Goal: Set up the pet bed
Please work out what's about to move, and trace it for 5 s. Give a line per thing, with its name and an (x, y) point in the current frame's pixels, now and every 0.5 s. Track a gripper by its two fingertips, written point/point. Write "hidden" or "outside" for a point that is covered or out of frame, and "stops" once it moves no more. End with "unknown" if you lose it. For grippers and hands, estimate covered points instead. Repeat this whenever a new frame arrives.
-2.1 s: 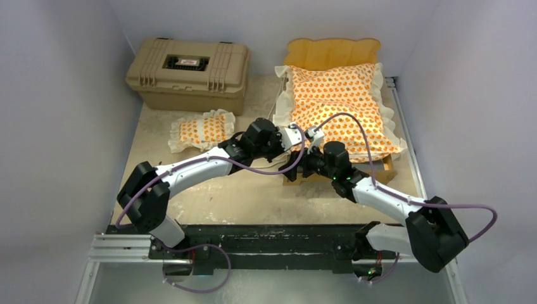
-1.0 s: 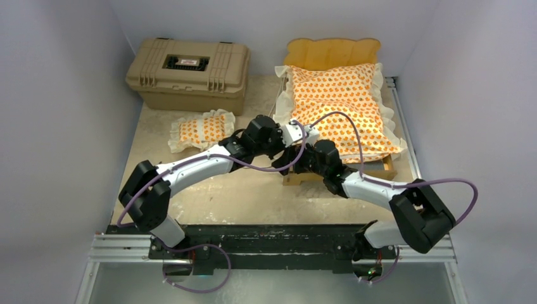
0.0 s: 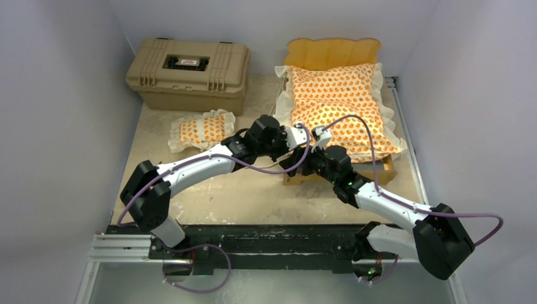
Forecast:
robot's left gripper: (289, 146)/(289, 147) (283, 143)/(283, 144) (283, 143)/(283, 144) (283, 143)/(283, 144) (282, 145)/(283, 147) (283, 145)/(283, 146) (284, 146)/(285, 147) (284, 146)/(284, 147) (283, 146)/(284, 147) (281, 144)/(282, 145) (270, 130)/(281, 144)
robot's right gripper: (279, 162)/(297, 157) (278, 167)/(296, 160) (291, 157)/(312, 153) (297, 155)/(320, 155) (291, 158)/(314, 156) (291, 153)/(314, 151) (283, 171)/(301, 162) (275, 167)/(293, 157) (271, 167)/(288, 156) stops

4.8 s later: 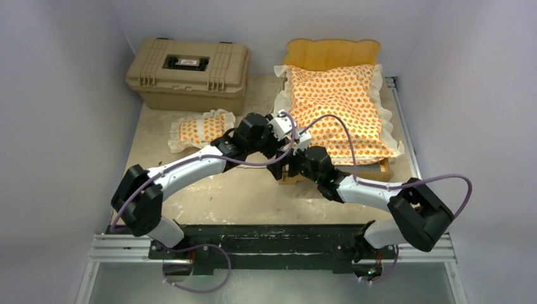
robot's left gripper: (273, 134)/(282, 146) (240, 114)/(259, 128) (222, 120)/(242, 132) (221, 121)/(241, 132) (222, 121)/(242, 133) (227, 123)/(246, 135) (233, 127)/(253, 137) (233, 138)/(253, 145) (240, 162)/(254, 164) (249, 158)/(262, 163) (252, 159)/(264, 164)
robot's right gripper: (268, 165)/(286, 157) (266, 156)/(287, 152) (263, 157)/(285, 153) (263, 150)/(286, 147) (264, 155)/(287, 152) (262, 159)/(285, 157) (261, 159)/(283, 157) (262, 160)/(284, 157) (262, 160)/(284, 158) (263, 152)/(286, 152) (263, 152)/(286, 152)

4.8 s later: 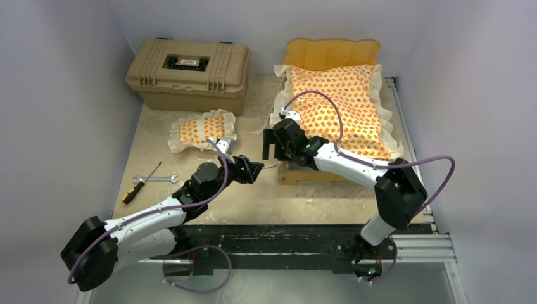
robot's left gripper: (250, 159)/(263, 163) (260, 173)/(270, 181) (261, 179)/(269, 186) (270, 170)/(277, 177) (278, 166)/(280, 168) (281, 164)/(282, 165) (283, 156)/(283, 157) (286, 154)/(286, 155) (288, 148)/(288, 149) (295, 161)/(295, 162) (300, 144)/(305, 169)
robot's right gripper: (264, 152)/(287, 152) (263, 154)/(285, 155) (264, 154)/(285, 157) (264, 154)/(284, 156) (264, 154)/(284, 156) (264, 154)/(284, 156) (267, 148)/(288, 151) (279, 131)/(301, 136) (311, 124)/(332, 134) (328, 121)/(349, 133) (328, 123)/(350, 133)

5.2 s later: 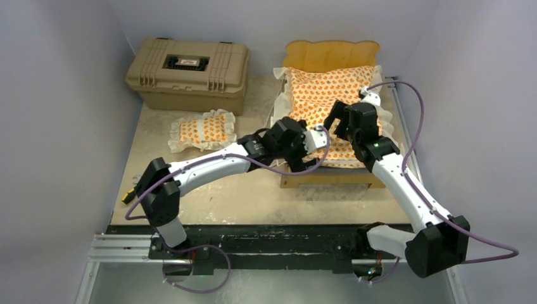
robot's left gripper: (300, 139)/(309, 164) (259, 131)/(277, 146) (231, 152)/(252, 155) (252, 166)/(268, 175) (266, 168)/(274, 175) (278, 165)/(285, 175) (286, 168)/(286, 170) (266, 160)/(266, 160) (220, 155)/(220, 155) (192, 161)/(194, 161) (212, 153)/(234, 155)
robot's right gripper: (326, 120)/(350, 128) (301, 126)/(323, 126) (271, 150)/(290, 146) (273, 146)/(293, 142) (281, 136)/(302, 134) (285, 137)/(306, 135) (285, 137)/(306, 134) (284, 137)/(305, 135) (284, 137)/(305, 135) (292, 137)/(316, 137) (297, 132)/(321, 133)

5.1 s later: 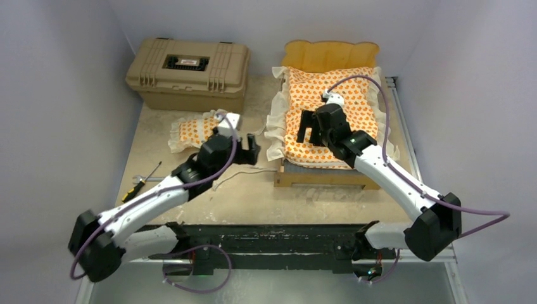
wooden pet bed frame: (330, 116) (330, 116) (347, 116) (352, 116) stops
large orange-patterned ruffled cushion: (331, 118) (332, 118) (344, 114) (348, 115) stops
robot's left gripper: (238, 142)/(260, 147) (280, 151)/(294, 155) (305, 157)/(316, 161) (306, 150)/(318, 158) (297, 171)/(306, 183) (302, 172)/(308, 185) (307, 184)/(307, 185) (313, 216)/(313, 218) (307, 207)/(308, 221) (306, 180)/(311, 194) (295, 142)/(306, 155)
robot's right gripper: (300, 133)/(324, 135) (324, 130)/(347, 139) (327, 120)/(348, 129) (337, 115)/(359, 122) (332, 135)/(353, 142) (330, 133)/(351, 140) (329, 132)/(350, 138) (324, 133)/(346, 138) (323, 136)/(345, 140) (323, 136)/(345, 140) (337, 133)/(360, 142)

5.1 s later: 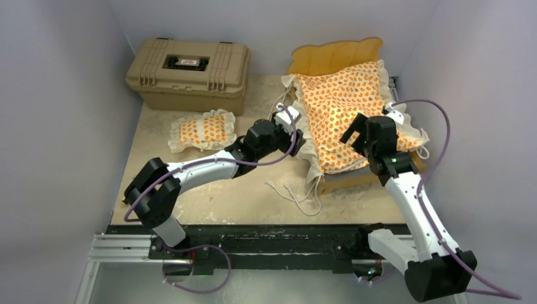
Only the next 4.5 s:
robot's left gripper: (292, 130)/(305, 141) (282, 130)/(296, 139) (275, 133)/(290, 141) (280, 145)/(293, 154) (305, 188)/(311, 201) (313, 205)/(315, 210) (302, 186)/(302, 187) (276, 183)/(277, 184) (288, 187)/(294, 198) (295, 189)/(300, 198)
robot's right gripper: (346, 134)/(368, 147) (353, 164)/(365, 178) (352, 175)/(355, 179) (353, 165)/(357, 169) (356, 152)/(372, 168) (353, 146)/(371, 161) (340, 143)/(362, 154) (330, 145)/(351, 153) stops

